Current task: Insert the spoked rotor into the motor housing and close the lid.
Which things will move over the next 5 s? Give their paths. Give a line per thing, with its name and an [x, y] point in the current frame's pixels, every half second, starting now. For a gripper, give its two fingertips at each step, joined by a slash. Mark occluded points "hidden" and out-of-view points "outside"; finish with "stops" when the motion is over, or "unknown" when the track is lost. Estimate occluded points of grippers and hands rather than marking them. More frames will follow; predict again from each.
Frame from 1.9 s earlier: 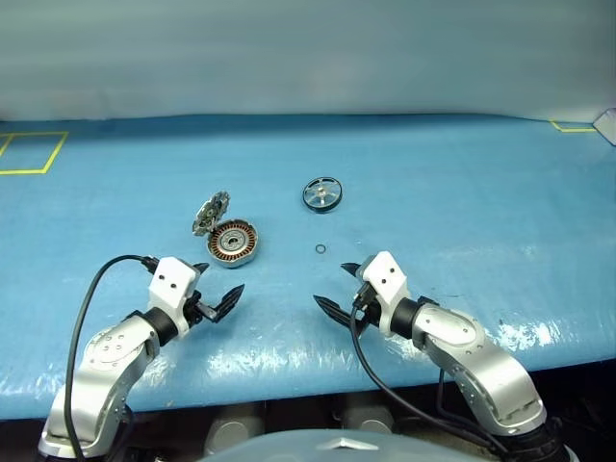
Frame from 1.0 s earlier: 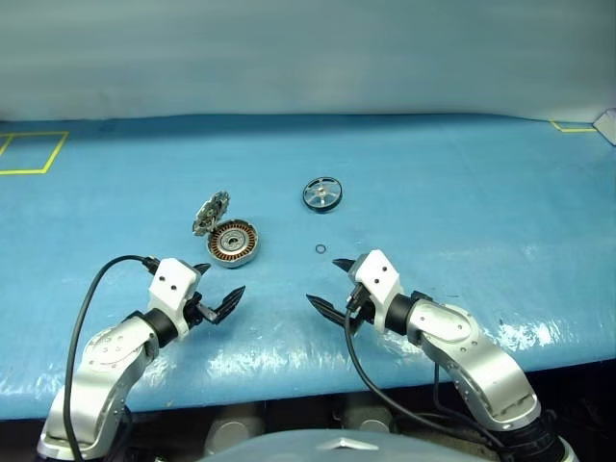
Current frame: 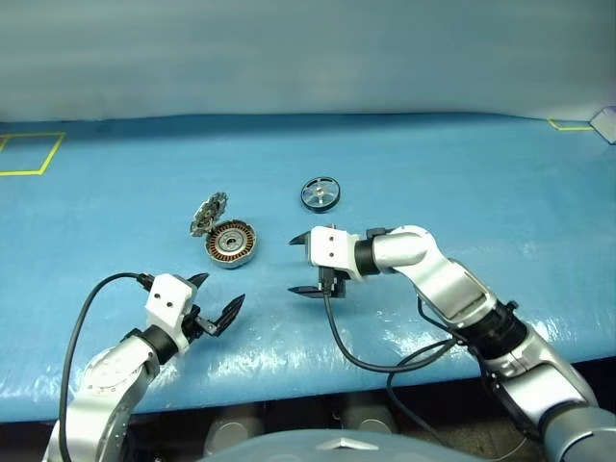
motor housing with copper coils: [231, 244] [229, 244] [227, 244] [223, 244] [224, 245] [226, 247] [249, 258] [258, 270] [257, 276] stops
silver motor lid: [209, 214] [206, 214] [204, 215] [200, 215] [201, 216] [203, 219] [235, 226] [253, 236] [243, 244] stops
left gripper: [209, 273]/[244, 294] [205, 279]/[244, 298] [202, 285]/[244, 302] [199, 290]/[242, 305] [200, 289]/[242, 305] [201, 286]/[244, 303] [194, 283]/[238, 300] [194, 286]/[235, 308] [196, 284]/[236, 308] [210, 285]/[247, 310] [225, 284]/[260, 312]
right gripper: [289, 244]/[288, 290] [257, 238]/[271, 277] [226, 234]/[253, 267] [221, 236]/[248, 264] [229, 241]/[244, 259] [235, 246]/[245, 257] [257, 255]/[267, 268] [264, 269]/[273, 280] [267, 265]/[270, 289] [290, 236]/[274, 273] [322, 241]/[290, 257]

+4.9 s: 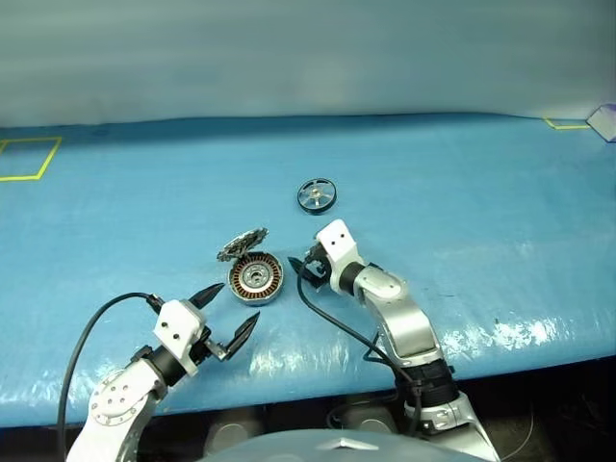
small black ring washer: hidden [314, 250] [305, 249] [267, 264] [249, 275] [253, 274] [254, 274] [254, 274] [254, 274] [254, 274] hidden
left gripper: [224, 283]/[260, 312] [226, 288]/[263, 313] [225, 290]/[263, 314] stops
right gripper: [323, 241]/[288, 257] [319, 245]/[297, 255] [308, 245]/[298, 251] [269, 261]/[264, 266] [251, 272]/[246, 277] [255, 272]/[250, 277] [257, 268]/[245, 276] [259, 268]/[248, 277] [260, 271]/[254, 277] stops

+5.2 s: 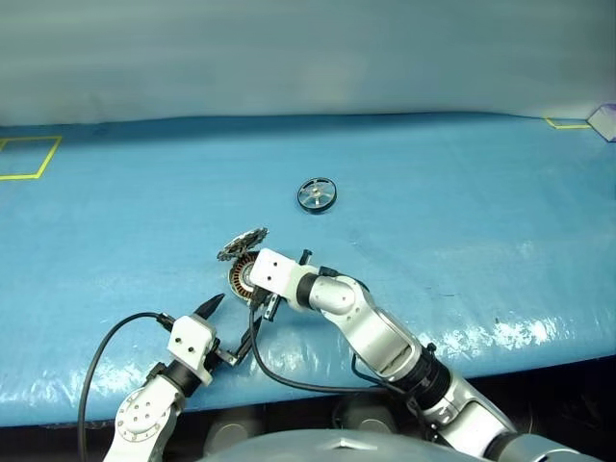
right gripper: [258, 272]/[254, 278] [258, 274]/[254, 279] [258, 272]/[254, 278] [259, 273]/[254, 278] [260, 273]/[255, 278] [257, 272]/[252, 277] [259, 272]/[254, 277] [270, 261]/[264, 266] [322, 216]/[314, 221] [318, 182]/[306, 190] [316, 187]/[304, 195]

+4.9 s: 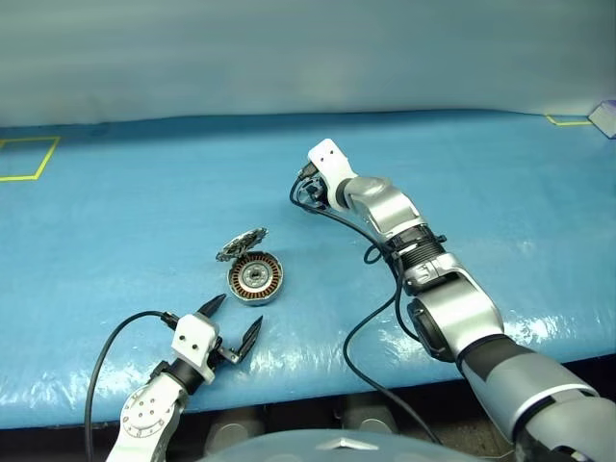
spoked rotor: [317, 195] [312, 194] [313, 195] [320, 195] [329, 203] [310, 254] [265, 281] [255, 275] [257, 268] stops
right gripper: [317, 186]/[304, 193] [314, 193]/[301, 201] [313, 195]/[305, 200] [322, 197]/[316, 202] [330, 202]/[325, 208] [317, 248]/[314, 262] [274, 274]/[272, 286] [263, 271]/[263, 282] [264, 265]/[264, 275] stops

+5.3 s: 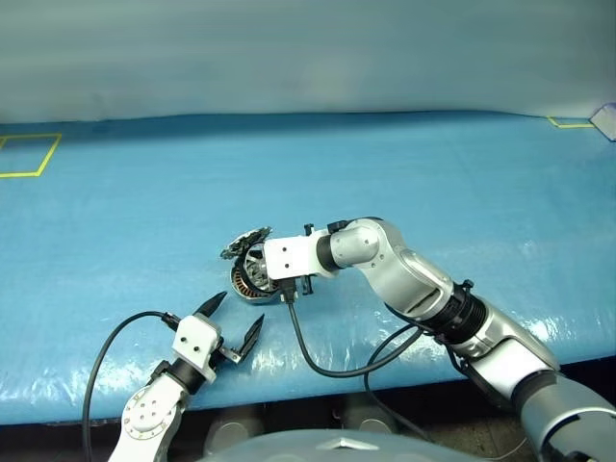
silver motor lid: [246, 244] [244, 244] [242, 244] [240, 244] [241, 246] [248, 262] [254, 272] stops
right gripper: [269, 264]/[269, 274] [268, 247]/[272, 287] [287, 203]/[283, 226] [277, 188]/[266, 193] [234, 224]/[221, 231] [251, 253]/[238, 261] [250, 252]/[237, 265] [250, 237]/[234, 255] [261, 258]/[238, 275] [263, 264]/[240, 282] [260, 266]/[238, 282]

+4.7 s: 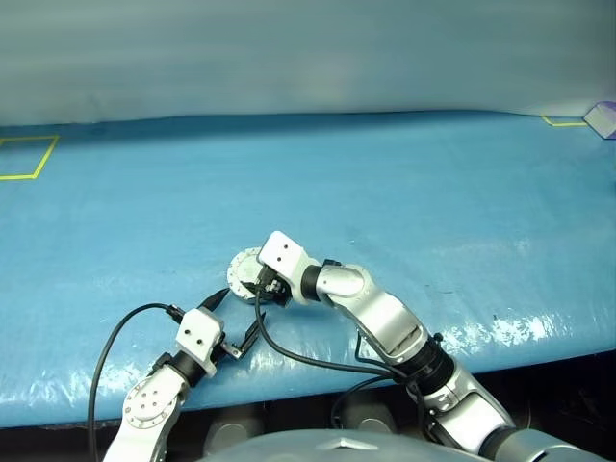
left gripper: [230, 288]/[266, 312] [228, 290]/[265, 313] [229, 291]/[265, 314] [223, 285]/[255, 305] [200, 258]/[218, 264] [218, 246]/[222, 248] [227, 250]/[231, 253] [236, 254]/[241, 257] stops
right gripper: [263, 266]/[241, 282] [258, 267]/[236, 282] [259, 267]/[237, 282] [259, 267]/[237, 282] [259, 267]/[237, 282] [258, 267]/[236, 282] [261, 267]/[239, 282] [263, 267]/[241, 283] [288, 278]/[262, 289] [292, 287]/[276, 285] [286, 287]/[278, 278]

